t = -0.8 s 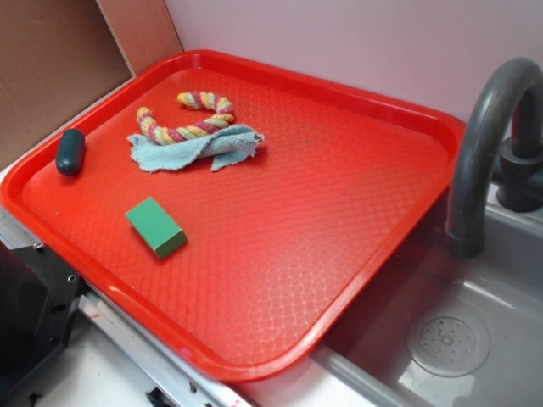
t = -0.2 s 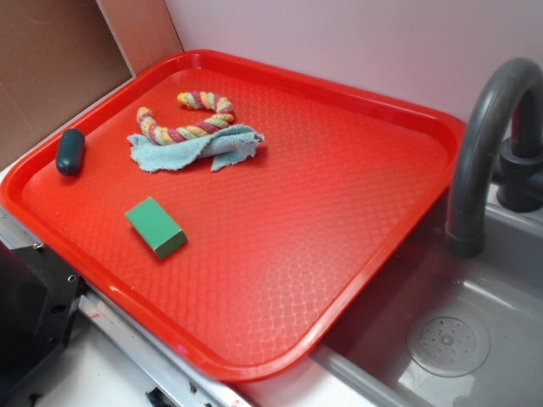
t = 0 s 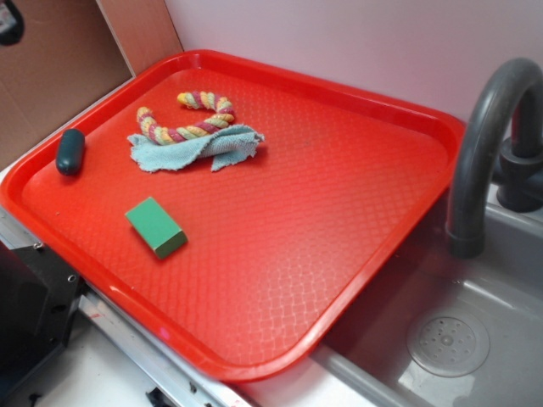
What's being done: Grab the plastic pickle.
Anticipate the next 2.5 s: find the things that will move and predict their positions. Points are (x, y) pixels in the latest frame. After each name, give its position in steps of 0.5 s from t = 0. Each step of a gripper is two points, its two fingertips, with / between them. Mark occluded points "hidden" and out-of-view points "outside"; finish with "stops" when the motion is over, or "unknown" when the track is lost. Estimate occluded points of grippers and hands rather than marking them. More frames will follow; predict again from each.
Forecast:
dark green plastic pickle: (70, 152) (70, 152) (70, 152) (70, 152) (78, 145) (85, 142)
robot's right gripper: outside/(9, 38) (1, 111)/(62, 84) (39, 144)/(92, 115) (44, 172)/(98, 149) (71, 163)/(106, 147) (79, 159)/(110, 145)

